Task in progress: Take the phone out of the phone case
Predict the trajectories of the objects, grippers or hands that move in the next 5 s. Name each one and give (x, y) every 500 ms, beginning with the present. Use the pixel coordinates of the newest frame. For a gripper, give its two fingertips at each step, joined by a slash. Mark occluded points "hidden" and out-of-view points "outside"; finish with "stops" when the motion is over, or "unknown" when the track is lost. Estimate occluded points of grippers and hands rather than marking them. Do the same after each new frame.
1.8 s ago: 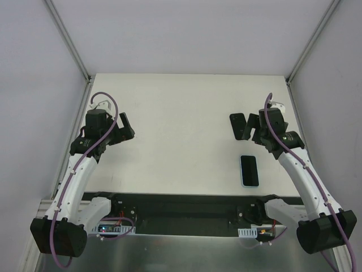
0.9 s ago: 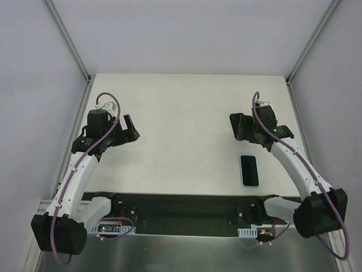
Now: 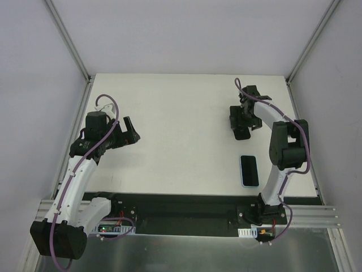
black phone in black case: (240, 126) (240, 126) (240, 126) (233, 133) (215, 141) (199, 147) (193, 150) (188, 152) (183, 150) (178, 149) (176, 149)
robot's left gripper: (121, 140)/(140, 136) (122, 142)/(140, 137) (126, 144)/(144, 139) (134, 141)/(150, 134) (163, 142)/(177, 135) (175, 149)/(189, 140) (184, 147)/(192, 141) (188, 146)/(189, 145) (186, 146)/(187, 145) (182, 149)/(184, 147) (181, 148)/(183, 147)
robot's right gripper: (234, 129)/(252, 129) (233, 133)/(250, 132) (235, 132)/(250, 132) (230, 137)/(243, 139) (205, 145)/(217, 147) (192, 154)/(204, 155) (186, 159)/(198, 159) (183, 156)/(194, 158) (184, 154)/(200, 149) (182, 165)/(191, 159) (184, 163)/(184, 163)

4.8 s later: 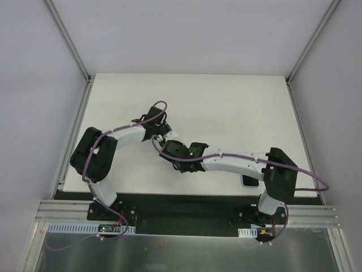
black phone in black case: (175, 148) (177, 149) (179, 149) (181, 147) (182, 144) (183, 146) (184, 147) (188, 146) (186, 163) stops
robot's left gripper: (182, 148)/(183, 147) (182, 150)/(183, 149) (180, 148)/(182, 148) (182, 142)/(184, 142) (183, 139)/(185, 138) (183, 143)/(184, 142) (183, 143)/(184, 142) (186, 144)/(188, 143) (188, 166)/(189, 165) (187, 163)/(189, 162) (189, 161)/(190, 160)
robot's right gripper: (183, 164)/(186, 161) (182, 166)/(182, 166) (180, 165)/(180, 165) (184, 159)/(185, 159) (189, 155)/(189, 154) (191, 157)/(192, 156) (193, 156)/(194, 156) (202, 153)/(204, 151) (194, 141)/(201, 137) (184, 165)/(201, 153) (182, 167)/(193, 159)

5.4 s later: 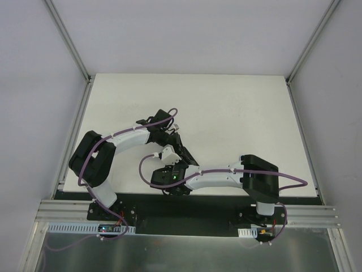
black phone in black case: (184, 159) (184, 157) (187, 149) (199, 142) (187, 135) (181, 136) (179, 134) stops
robot's left gripper: (189, 161)/(190, 160) (189, 160)/(190, 159) (181, 145)/(190, 134) (172, 138)/(178, 129) (178, 131)/(177, 126) (182, 131)/(181, 127) (181, 125)/(181, 124) stops
robot's right gripper: (188, 165)/(193, 161) (192, 165)/(193, 165) (196, 155)/(198, 154) (202, 143)/(203, 143) (188, 137)/(189, 137) (183, 138)/(184, 139) (180, 134)/(185, 139) (197, 137)/(205, 139) (193, 145)/(204, 144) (194, 144)/(206, 143) (191, 145)/(203, 143)

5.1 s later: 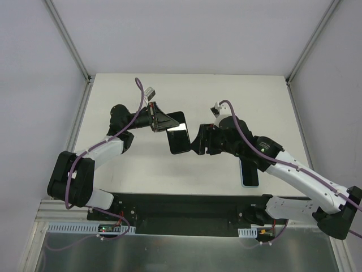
black phone in black case: (178, 133) (178, 133) (178, 131) (177, 130) (176, 129) (175, 128) (175, 128) (174, 128) (175, 126) (175, 122) (175, 123)
robot's left gripper: (179, 124)/(179, 123) (179, 124)/(179, 123) (178, 123)/(178, 122) (178, 121)/(178, 121) (177, 121)/(177, 121) (174, 119)/(175, 118) (174, 119)/(174, 118) (174, 120)/(174, 118) (175, 114)/(175, 113) stops
robot's right gripper: (191, 145)/(203, 143) (192, 144)/(205, 142) (192, 143)/(205, 140) (193, 141)/(206, 138) (192, 141)/(205, 139) (190, 139)/(202, 138) (191, 138)/(200, 138) (192, 136)/(201, 136) (201, 149)/(209, 146) (200, 156)/(208, 154) (199, 136)/(207, 138)

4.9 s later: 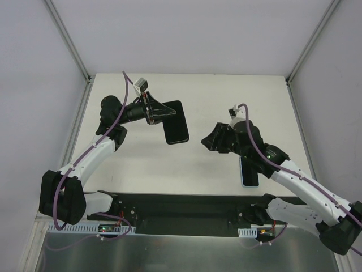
black phone in black case: (175, 122) (175, 123) (175, 124) (175, 124) (173, 125) (169, 124) (166, 125) (167, 126) (167, 127) (165, 125) (162, 123)
robot's right gripper: (202, 141)/(210, 141) (196, 135)/(203, 137) (192, 131)/(199, 132) (188, 134)/(195, 134) (185, 136)/(193, 136) (178, 137)/(185, 138) (174, 136)/(178, 139) (184, 138)/(192, 141) (175, 140)/(183, 140) (173, 141)/(182, 142) (167, 138)/(176, 140)

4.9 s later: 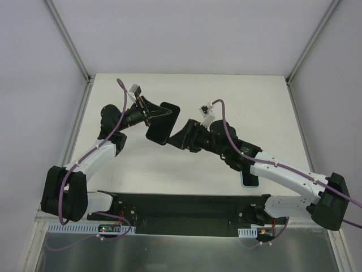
black phone in black case: (163, 124) (160, 121) (157, 119) (156, 119) (156, 119) (157, 118) (157, 113) (165, 112) (179, 113) (193, 124) (201, 144)
robot's left gripper: (172, 112)/(171, 111) (168, 110)/(168, 108) (164, 108)/(163, 107) (161, 111)/(161, 110) (160, 111)/(159, 110) (161, 110)/(160, 108) (160, 103)/(160, 102) (162, 104)/(162, 103) (176, 136)/(183, 129) (172, 144)/(180, 137) (178, 161)/(191, 155)
robot's right gripper: (167, 139)/(176, 141) (168, 133)/(175, 137) (161, 127)/(165, 134) (160, 127)/(163, 133) (160, 124)/(163, 128) (161, 121)/(164, 124) (160, 115)/(161, 119) (162, 117)/(162, 117) (180, 115)/(180, 115) (196, 125)/(196, 125) (204, 147)/(204, 147)

